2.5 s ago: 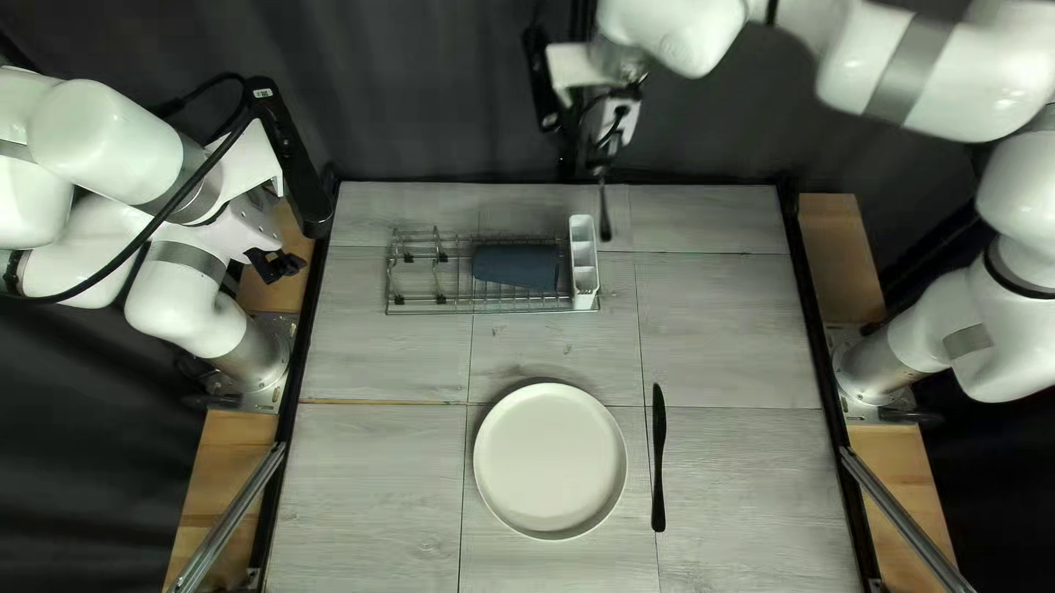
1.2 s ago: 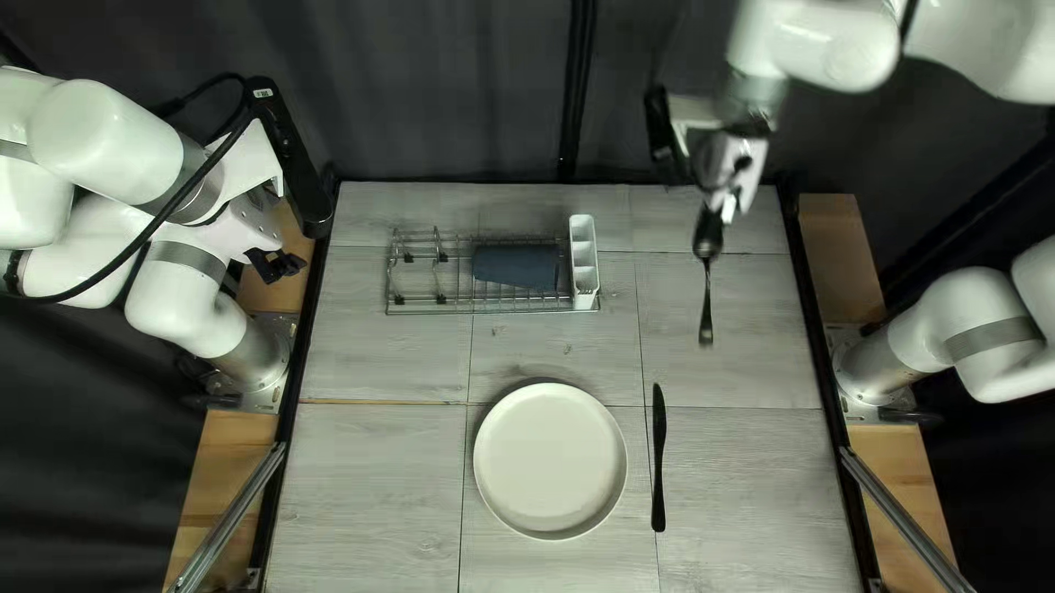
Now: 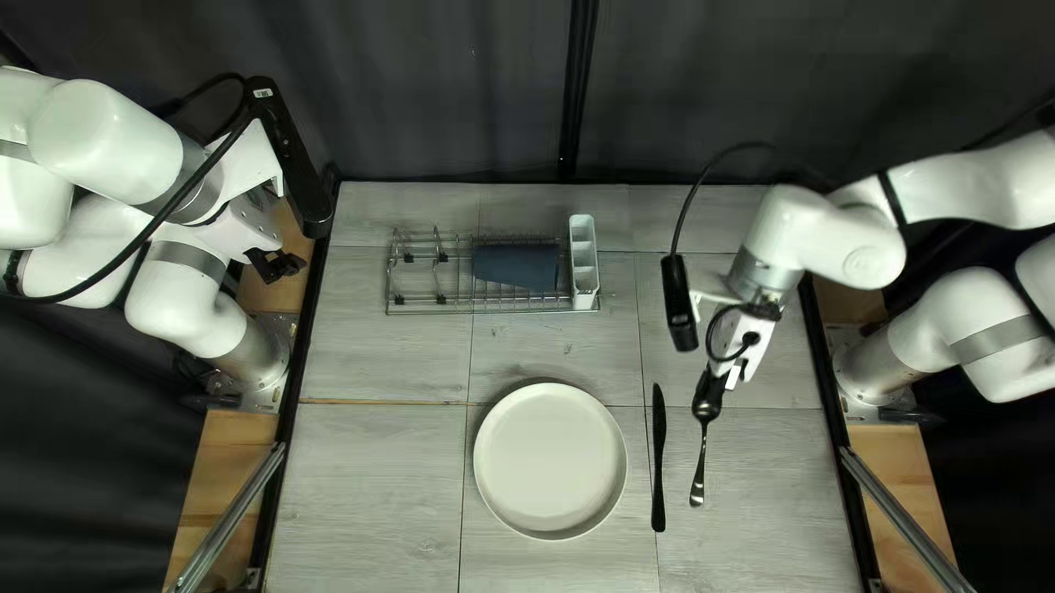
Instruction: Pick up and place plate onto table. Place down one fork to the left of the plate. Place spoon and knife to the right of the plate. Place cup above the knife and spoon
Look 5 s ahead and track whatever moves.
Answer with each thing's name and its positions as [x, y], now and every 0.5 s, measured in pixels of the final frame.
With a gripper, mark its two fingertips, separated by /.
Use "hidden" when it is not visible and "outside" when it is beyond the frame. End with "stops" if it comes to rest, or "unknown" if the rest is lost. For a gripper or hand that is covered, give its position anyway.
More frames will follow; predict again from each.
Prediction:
black spoon: [702, 446] [694, 470] stops
right gripper: [705, 409]/[705, 400] [696, 434]/[696, 426] [692, 435]/[692, 427] [698, 424]/[696, 398] [705, 366]/[704, 338] [714, 329]/[712, 301] [720, 318]/[711, 290] [723, 307]/[707, 278] [675, 291]/[634, 239] [648, 279]/[617, 228] [669, 264]/[636, 215]

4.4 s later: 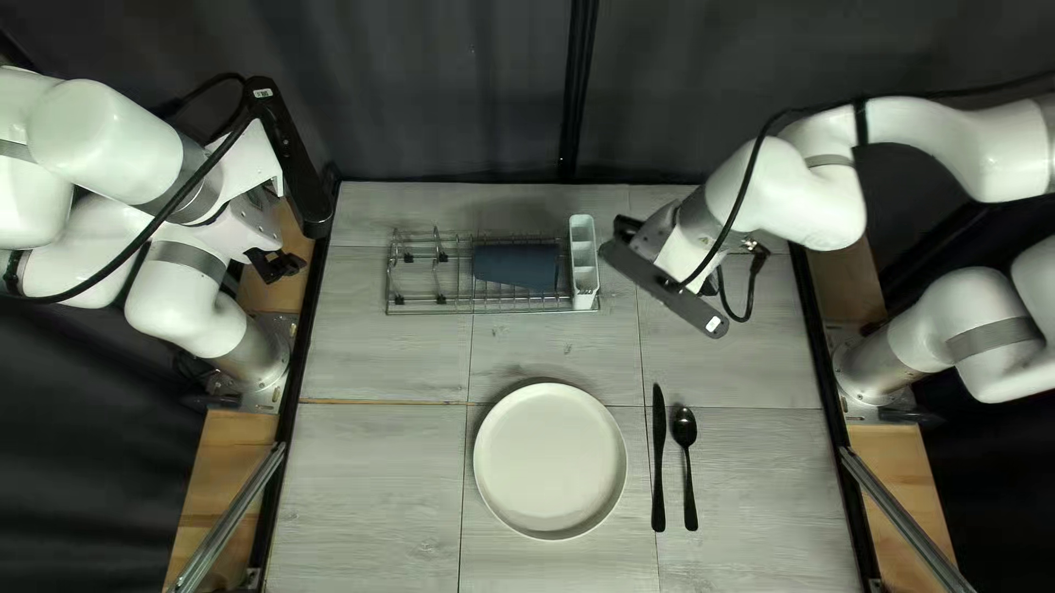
metal fork: [534, 295] [534, 295] [534, 295] [534, 295] [534, 295] [534, 295] [534, 295] [534, 295] [534, 295] [564, 299] [608, 305]
left gripper: [305, 265]/[310, 211] [306, 265]/[311, 211] [343, 267]/[348, 214] [379, 268]/[385, 216] [384, 266]/[392, 215] [357, 261]/[366, 210] [343, 259]/[353, 208] stops
right gripper: [646, 282]/[615, 231] [657, 266]/[625, 217] [718, 256]/[680, 205] [779, 246]/[735, 193] [804, 241]/[757, 187] [789, 243]/[745, 190] [746, 253]/[710, 208] [672, 273]/[651, 243] [599, 293]/[592, 279] [603, 305]/[601, 295] [643, 312]/[641, 303]

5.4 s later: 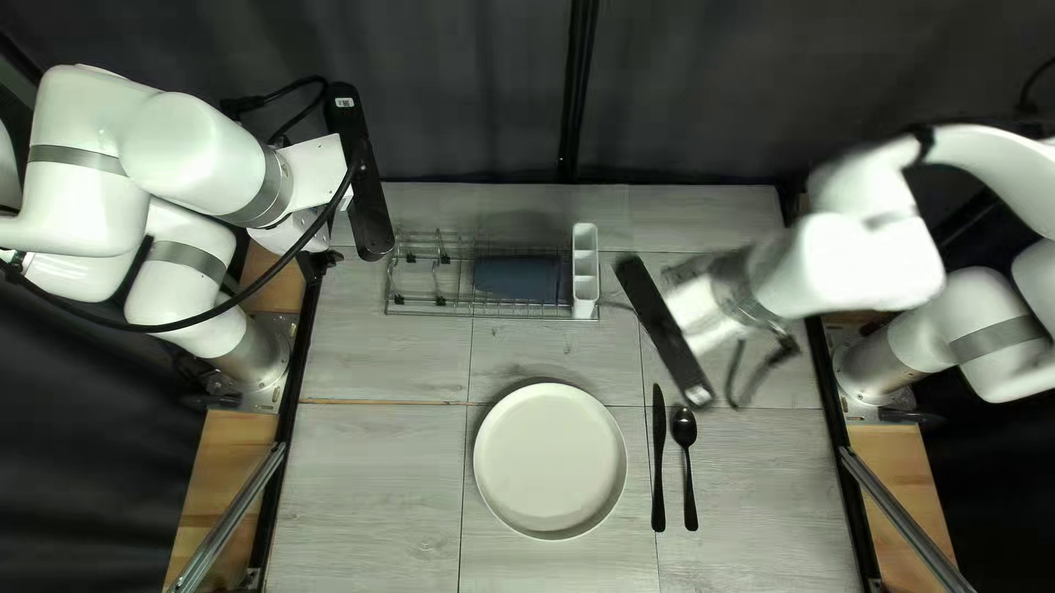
metal fork: [640, 310] [613, 322] [593, 331] stops
left gripper: [343, 259]/[353, 208] [343, 259]/[353, 208] [353, 267]/[362, 215] [393, 301]/[400, 248] [443, 325]/[450, 271] [499, 345]/[508, 289] [551, 362]/[561, 305] [555, 361]/[565, 305] [559, 361]/[569, 305] [562, 364]/[572, 307] [570, 366]/[579, 309]
right gripper: [673, 318]/[669, 308] [649, 328]/[647, 319] [632, 336]/[630, 328] stops

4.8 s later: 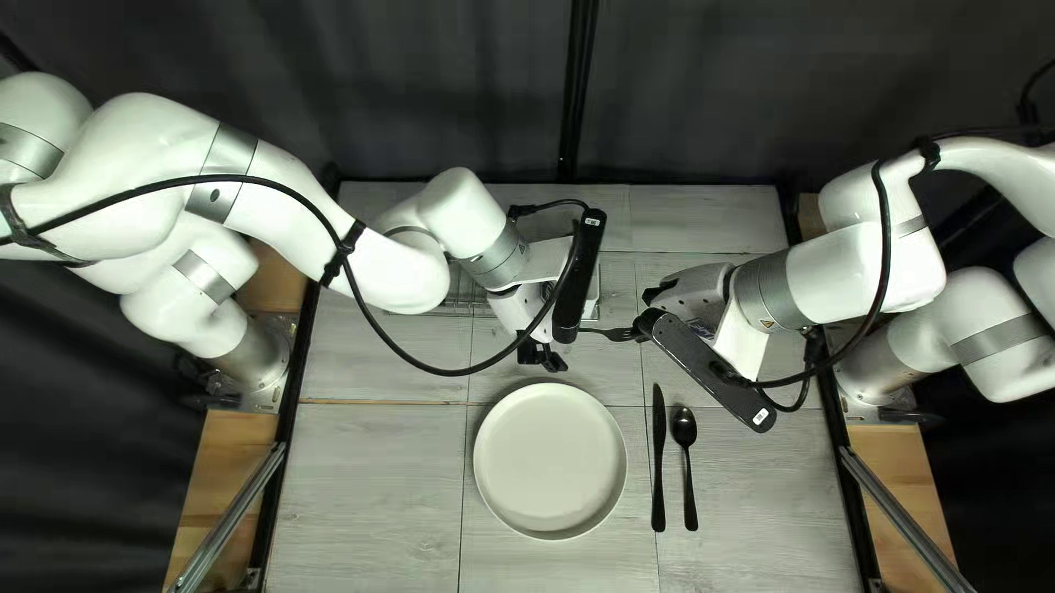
metal fork: [592, 333] [592, 333] [592, 336] [574, 333] [537, 340] [494, 354] [452, 368] [454, 380] [460, 407] [448, 421] [434, 435]
left gripper: [565, 367]/[575, 310] [576, 362]/[583, 310] [579, 341]/[580, 331] [562, 338]/[564, 328] [526, 348]/[526, 339] [486, 366]/[482, 358] [445, 384]/[439, 377] [449, 394]/[443, 388] [458, 421]/[450, 416] [448, 436]/[440, 432] [436, 455]/[428, 453]
right gripper: [633, 338]/[631, 329] [633, 338]/[631, 330] [639, 345]/[626, 328] [655, 356]/[616, 318] stops

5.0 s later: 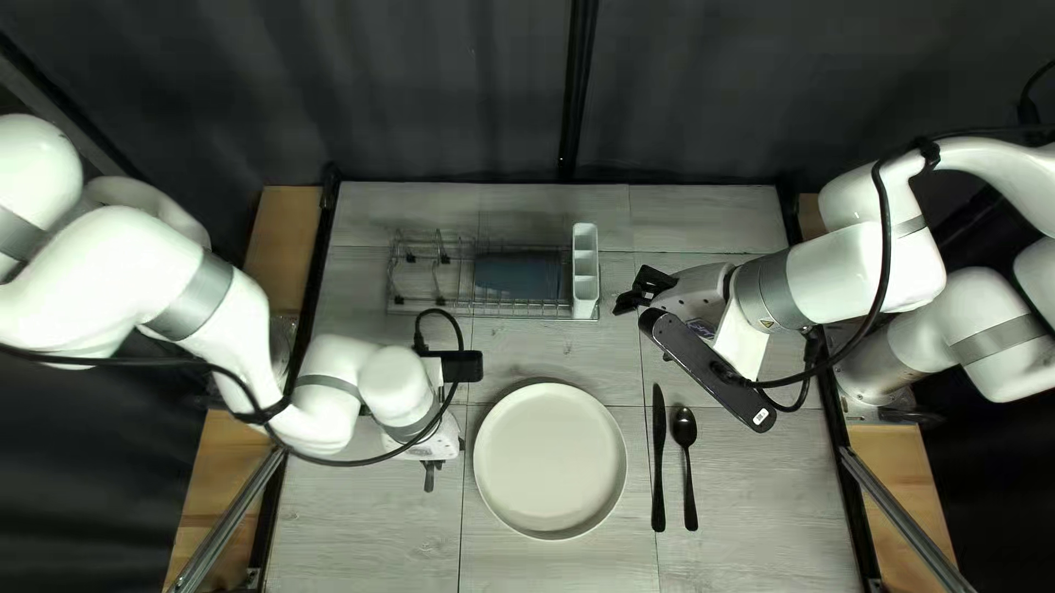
left gripper: [435, 455]/[427, 453] [446, 460]/[430, 458] [460, 461]/[410, 461] [458, 460]/[396, 462] [442, 443]/[387, 433] [410, 410]/[373, 371] [348, 360]/[325, 302] [239, 286]/[222, 175] [231, 274]/[215, 199] stops
right gripper: [661, 361]/[613, 313] [661, 361]/[613, 313] [661, 361]/[613, 313] [661, 361]/[613, 313] [661, 361]/[613, 313] [661, 361]/[613, 313] [661, 361]/[613, 313] [661, 361]/[613, 313] [617, 308]/[580, 248] [596, 312]/[565, 254] [550, 301]/[537, 248]

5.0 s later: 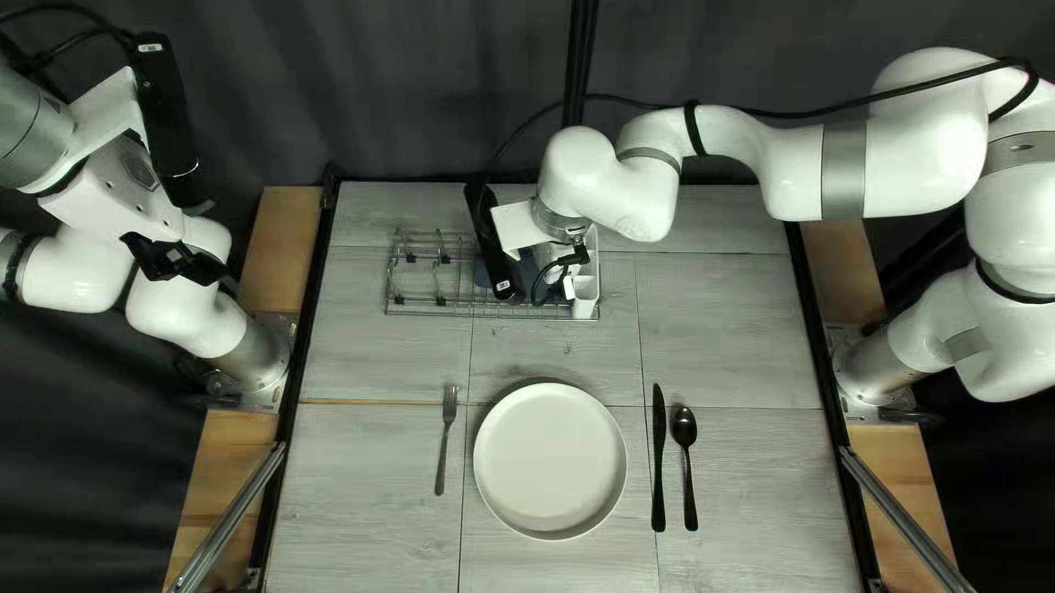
dark blue cup: [518, 275] [519, 275] [520, 275] [521, 275] [530, 284] hidden hidden hidden [542, 466] [542, 471] [542, 479]
right gripper: [546, 300]/[534, 247] [534, 299]/[526, 249] [522, 298]/[518, 251] [510, 297]/[510, 254] [521, 310]/[521, 260] [544, 434]/[544, 379] [565, 483]/[558, 421] [582, 484]/[565, 412] [596, 488]/[574, 413] [595, 497]/[579, 429] [583, 502]/[577, 439]

